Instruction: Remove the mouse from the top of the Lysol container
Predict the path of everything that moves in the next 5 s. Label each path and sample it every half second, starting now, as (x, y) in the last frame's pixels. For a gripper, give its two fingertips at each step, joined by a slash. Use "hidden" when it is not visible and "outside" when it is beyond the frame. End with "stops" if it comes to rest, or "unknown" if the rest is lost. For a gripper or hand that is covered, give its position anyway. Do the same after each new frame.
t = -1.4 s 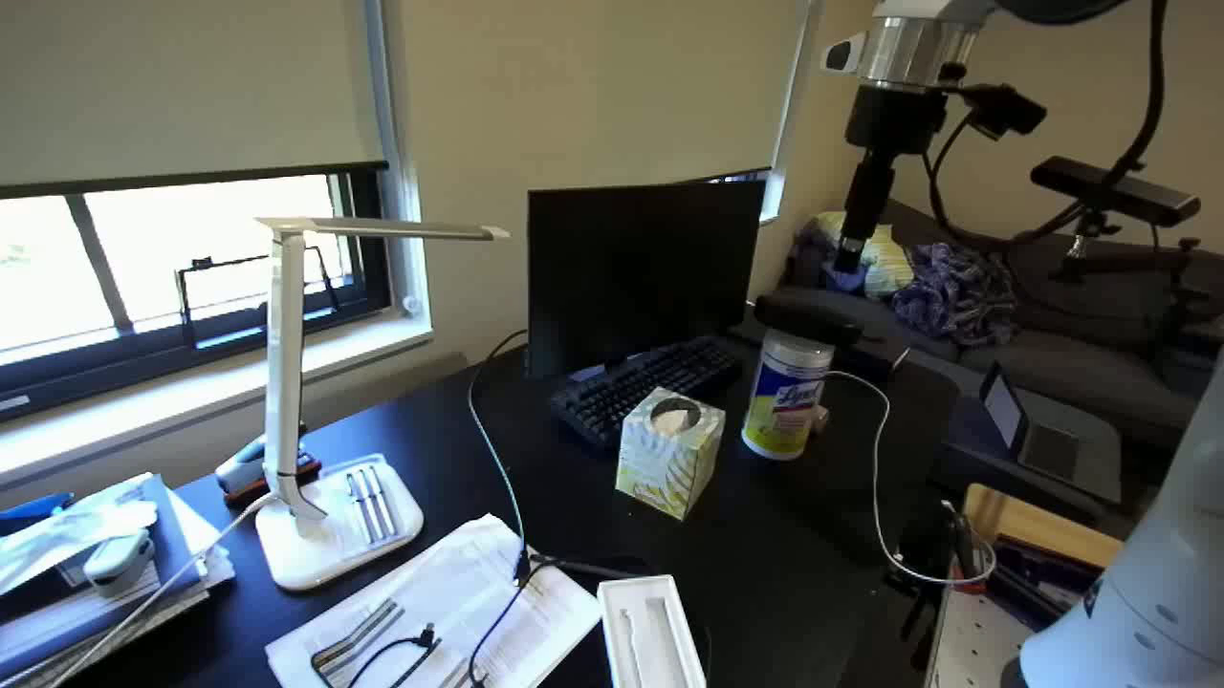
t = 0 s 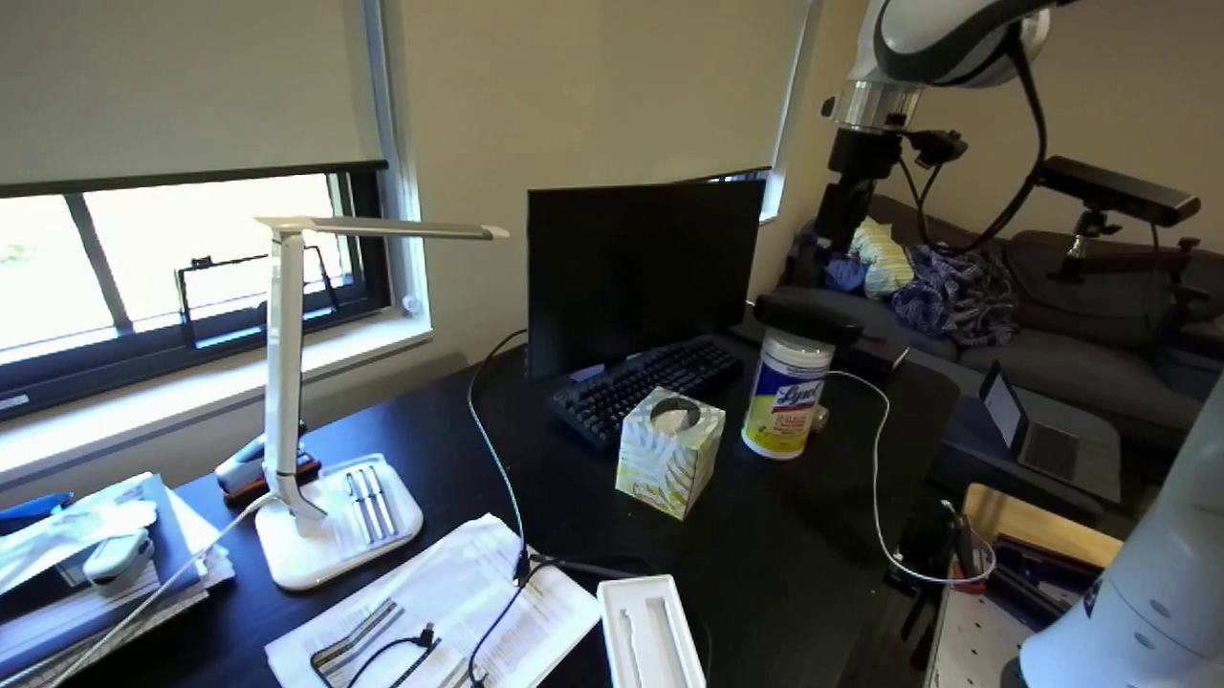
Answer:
gripper: (841, 253)/(821, 265) (814, 260)/(793, 271) (815, 288)/(802, 302) (825, 301)/(813, 317) (822, 306)/(814, 319) (823, 313)/(821, 317) (825, 312)/(820, 323) (829, 302)/(820, 321) (841, 280)/(831, 297) (836, 283)/(824, 297) (826, 295)/(812, 307)

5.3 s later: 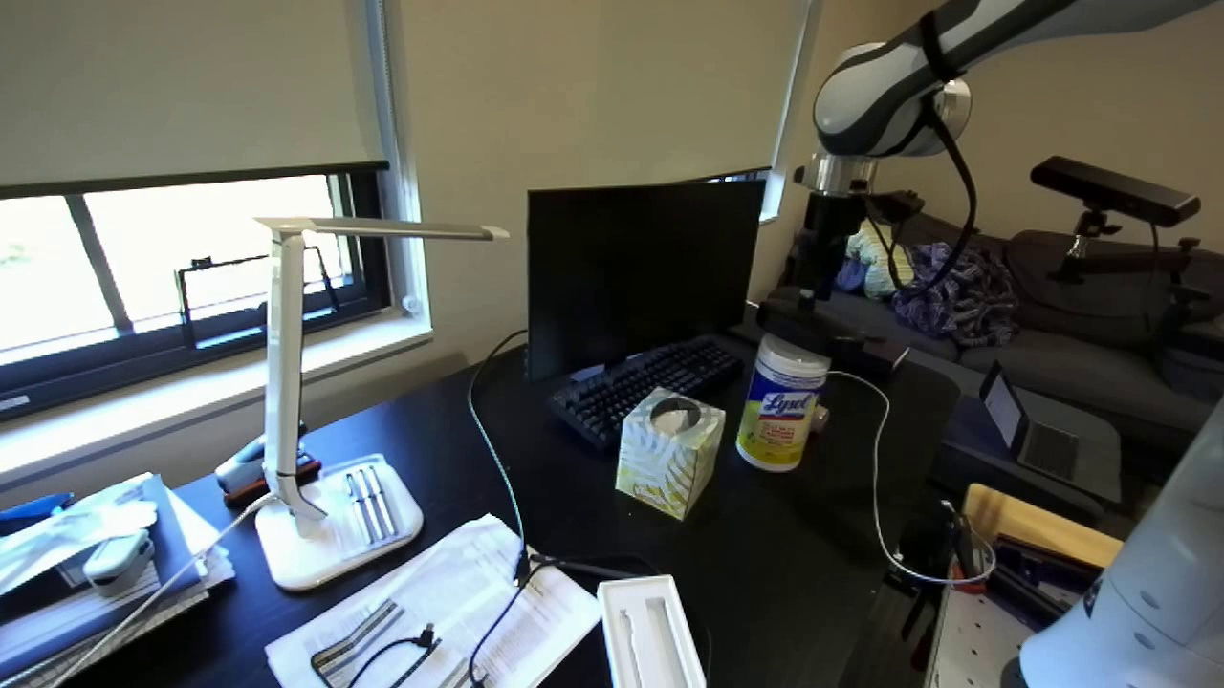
black oblong mouse-like case: (809, 327) (809, 327) (809, 327) (808, 326) (807, 320) (801, 314) (778, 327) (760, 347) (744, 366) (747, 372) (708, 387)
gripper: (823, 300)/(806, 312) (820, 310)/(800, 323) (817, 314)/(795, 328) (815, 324)/(799, 337) (815, 323)/(799, 336) (814, 308)/(799, 321) (781, 316)/(772, 333) (744, 344)/(740, 367) (746, 355)/(744, 379) (745, 367)/(747, 390) (700, 369)/(699, 396)

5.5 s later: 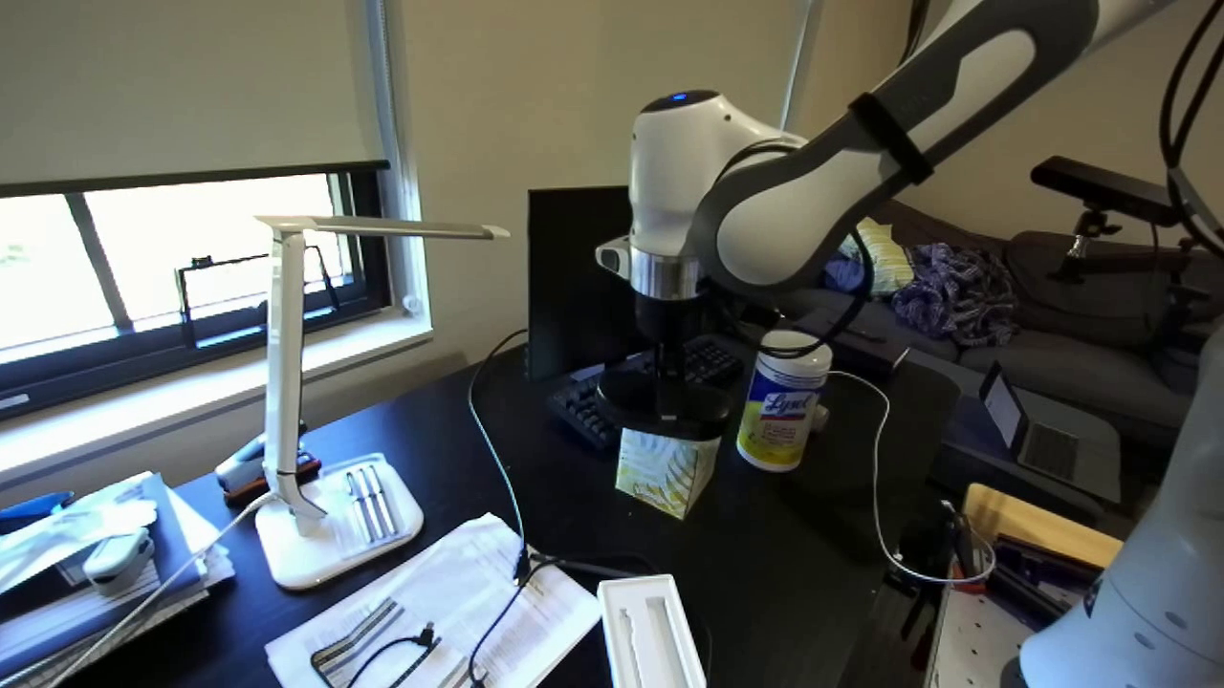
black oblong mouse-like case: (664, 403) (659, 414) (638, 444) (620, 467) (616, 479) (595, 501) (580, 531) (576, 540) stops
gripper: (665, 390)/(667, 427) (665, 394)/(666, 431) (639, 431)/(627, 471) (624, 454)/(611, 494) (624, 458)/(610, 498) (600, 482)/(584, 523) (592, 516)/(570, 554) (582, 518)/(556, 559) (572, 503)/(543, 549) (578, 463)/(561, 520) (635, 381)/(624, 436)

